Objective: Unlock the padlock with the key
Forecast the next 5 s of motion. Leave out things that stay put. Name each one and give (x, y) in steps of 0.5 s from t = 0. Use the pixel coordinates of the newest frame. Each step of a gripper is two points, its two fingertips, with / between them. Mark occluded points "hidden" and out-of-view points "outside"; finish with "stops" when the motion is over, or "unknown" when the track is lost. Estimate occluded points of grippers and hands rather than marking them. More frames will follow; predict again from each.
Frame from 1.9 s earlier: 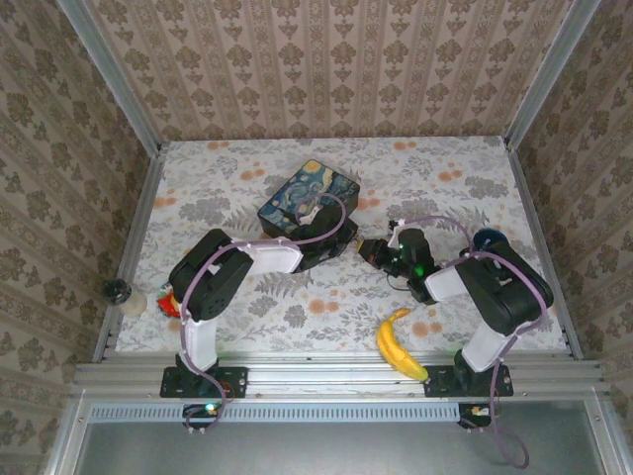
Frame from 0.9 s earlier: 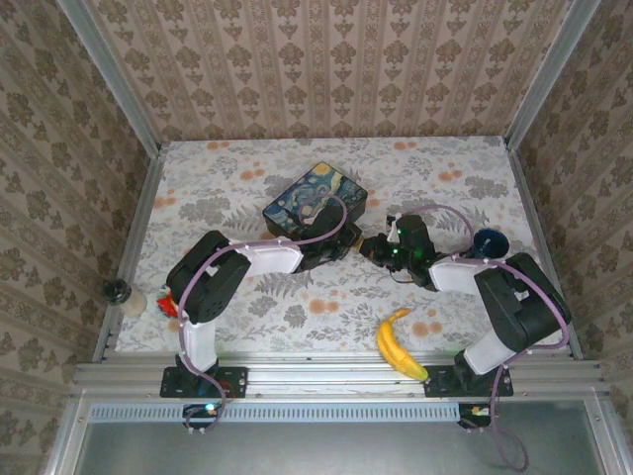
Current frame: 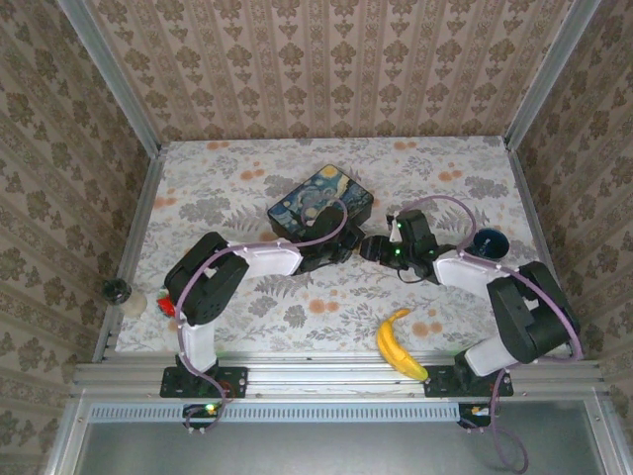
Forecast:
brass padlock: (359, 245) (363, 247) (363, 249) (363, 250) (364, 250) (364, 253) (360, 255) (357, 257) stops
robot's left gripper: (358, 244)/(362, 238) (361, 250)/(366, 244) (361, 250)/(366, 244) (360, 251)/(365, 245) (359, 249)/(363, 244) (361, 245)/(362, 245) (361, 252)/(361, 252) (352, 258)/(353, 258) stops
robot's right gripper: (361, 249)/(375, 253) (368, 246)/(377, 248) (366, 254)/(372, 256) (366, 255)/(366, 255) (365, 253)/(366, 253) (367, 247)/(368, 257) (378, 245)/(384, 247) (366, 268)/(372, 267) (357, 270)/(365, 267) (353, 268)/(361, 264) (358, 264)/(359, 263)

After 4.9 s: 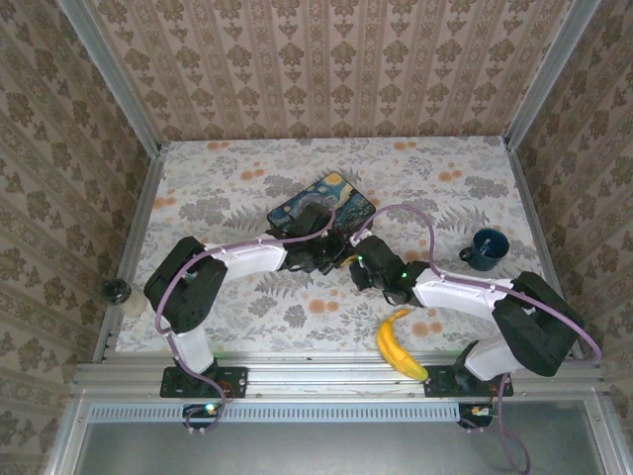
Starry Night tin box: (321, 215) (319, 213) (317, 211) (316, 210) (314, 208) (311, 204) stops
brass padlock: (354, 258) (357, 254) (359, 250) (354, 241) (349, 235) (345, 232) (344, 231) (343, 227) (345, 222) (349, 214) (354, 207)
robot's left gripper: (353, 258)/(354, 257) (355, 254)/(355, 254) (348, 267)/(367, 247) (314, 232)/(345, 220) (265, 216)/(302, 211) (266, 224)/(301, 223) stops
robot's right gripper: (357, 265)/(361, 263) (359, 261)/(359, 261) (359, 259)/(360, 259) (358, 249)/(358, 250) (352, 246)/(352, 246) (346, 243)/(346, 244) (344, 242)/(344, 242) (342, 237)/(342, 237) (344, 232)/(344, 232) (346, 222)/(346, 222) (351, 217)/(351, 218)

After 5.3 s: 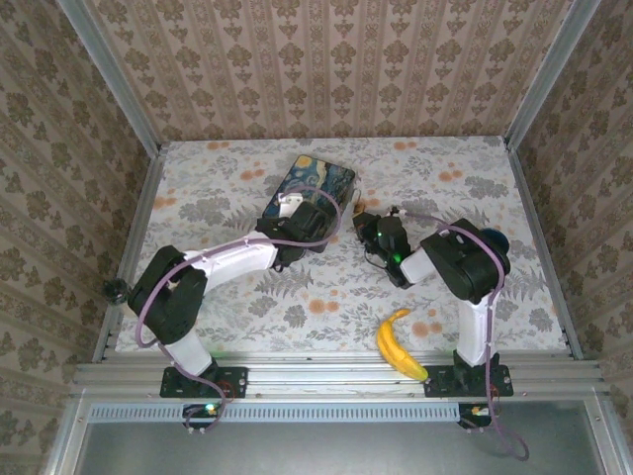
Starry Night tin box: (309, 203) (311, 211) (311, 211) (311, 211) (311, 211) (310, 211) (310, 212) (311, 217) stops
brass padlock: (358, 204) (370, 216) (373, 245) (375, 249) (376, 252) stops
robot's left gripper: (268, 225)/(303, 226) (255, 232)/(291, 232) (237, 231)/(271, 221) (244, 243)/(276, 230) (252, 238)/(282, 225) (256, 235)/(282, 219) (265, 225)/(286, 213) (267, 210)/(288, 199) (251, 195)/(278, 182) (195, 219)/(231, 212) (174, 236)/(213, 229)
robot's right gripper: (356, 216)/(357, 216) (370, 229)/(370, 229) (374, 258)/(374, 258) (376, 265)/(386, 271) (373, 224)/(392, 229) (341, 176)/(358, 178) (343, 188)/(353, 189) (346, 222)/(358, 225) (359, 217)/(378, 219) (405, 225)/(441, 229) (432, 241)/(470, 249)

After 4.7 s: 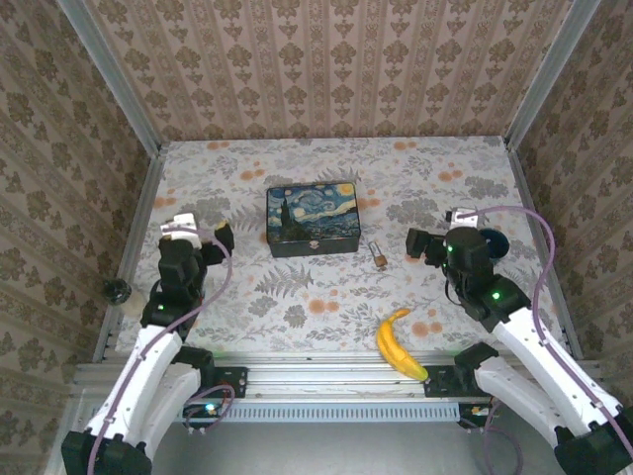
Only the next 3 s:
robot's left gripper: (182, 231)/(220, 224) (174, 237)/(213, 231) (180, 231)/(216, 229) (198, 233)/(232, 236) (193, 220)/(227, 221) stops
robot's right gripper: (417, 230)/(455, 235) (436, 243)/(474, 252) (438, 238)/(478, 244) (447, 236)/(486, 245) (450, 237)/(487, 246) (441, 217)/(476, 223) (420, 216)/(453, 214)

